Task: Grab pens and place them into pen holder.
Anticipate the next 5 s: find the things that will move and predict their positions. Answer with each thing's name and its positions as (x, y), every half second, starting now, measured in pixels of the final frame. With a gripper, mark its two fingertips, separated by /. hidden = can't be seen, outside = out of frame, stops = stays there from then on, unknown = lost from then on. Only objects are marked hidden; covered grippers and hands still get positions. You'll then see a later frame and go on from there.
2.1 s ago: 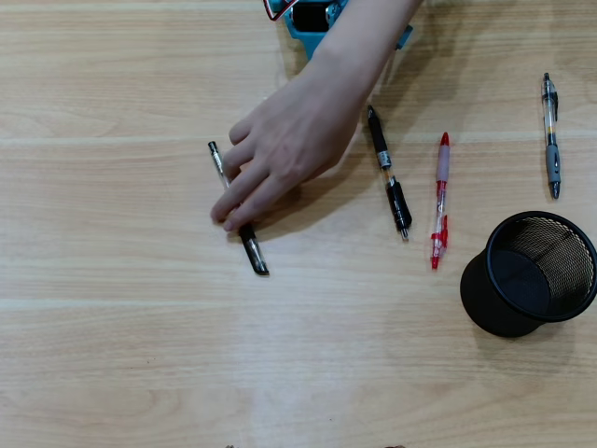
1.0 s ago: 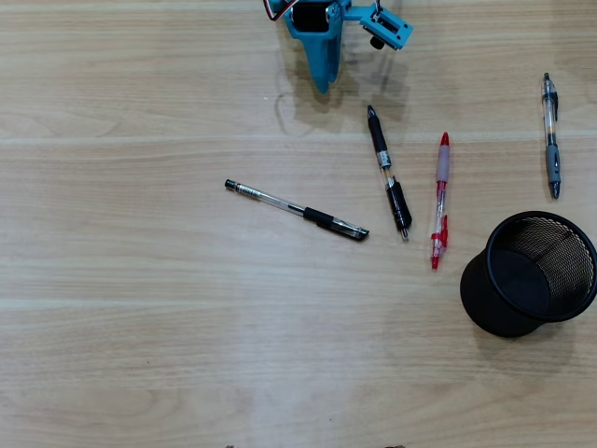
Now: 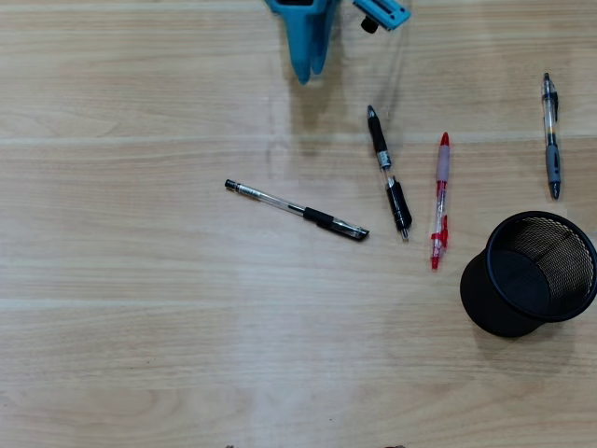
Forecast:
clear pen with black cap: (297, 210) (297, 210) (301, 194) (383, 208) (526, 224) (557, 259) (549, 273) (548, 275) stops
black retractable pen: (389, 173) (389, 173) (389, 173) (389, 173) (389, 173) (389, 173) (389, 173) (389, 173) (392, 172) (448, 185) (547, 225)
gripper: (322, 82)/(304, 81) (298, 187)/(266, 186) (301, 197)/(295, 196) (372, 218)/(366, 217) (543, 241)/(539, 244) (584, 251)/(578, 254) (592, 190)/(567, 205) (384, 140)/(374, 126) (397, 154)/(387, 143) (452, 204)/(448, 203) (564, 229)/(562, 232)

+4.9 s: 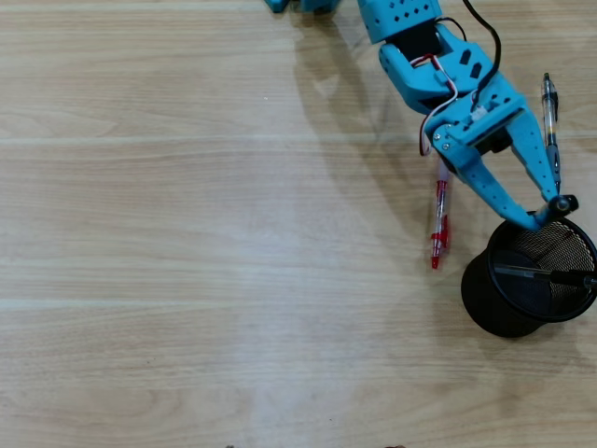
clear pen with black cap: (548, 275) (551, 294) (556, 296) (556, 296) (556, 296) (556, 296) (567, 296) (580, 291) stops
black retractable pen: (552, 213) (528, 273) (510, 272) (510, 272) (510, 272) (510, 272) (529, 269) (552, 264) stops
red pen: (440, 201) (440, 201) (440, 201) (445, 203) (450, 210) (447, 222) (455, 229) (474, 228) (578, 208) hidden (594, 234)
black mesh pen holder: (530, 273) (530, 273) (530, 273) (530, 273) (530, 273) (530, 273) (547, 274) (568, 274) stops
gripper: (552, 221)/(551, 224) (576, 232)/(567, 241) (537, 201)/(514, 209) (461, 140)/(454, 127) (473, 173)/(467, 161) (466, 189)/(457, 178) (443, 180)/(440, 176) (437, 199)/(434, 196) outside/(595, 184) outside outside

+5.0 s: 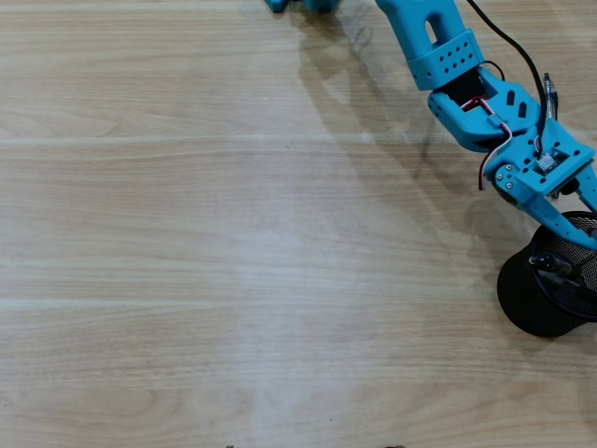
black retractable pen: (552, 264) (555, 277) stops
red pen: (594, 234) (578, 260) (568, 266) (547, 255) stops
gripper: outside outside outside (582, 98)/(567, 88) (590, 126)/(577, 116) (558, 132)/(546, 122) (560, 134)/(549, 124) (556, 128)/(550, 123) (547, 112)/(547, 112) (572, 94)/(547, 105) (530, 109)/(501, 105)

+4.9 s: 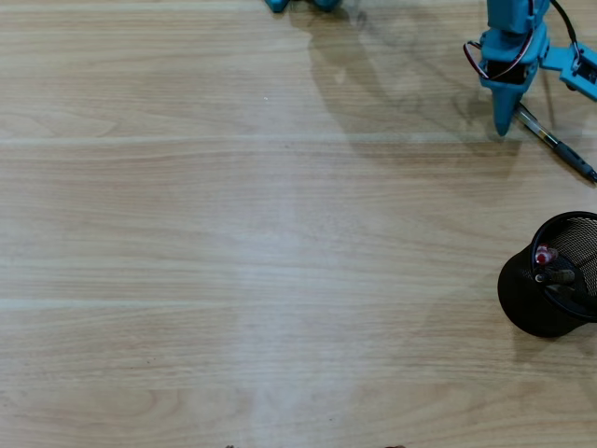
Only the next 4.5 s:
clear pen with gray grip: (547, 137) (551, 137) (585, 134) (593, 185) hidden (580, 262) stops
gripper: (537, 104)/(506, 105) (524, 124)/(518, 123) (587, 131)/(581, 132) outside outside outside outside (463, 122)/(448, 127) (336, 83)/(324, 86) (330, 81)/(329, 81)

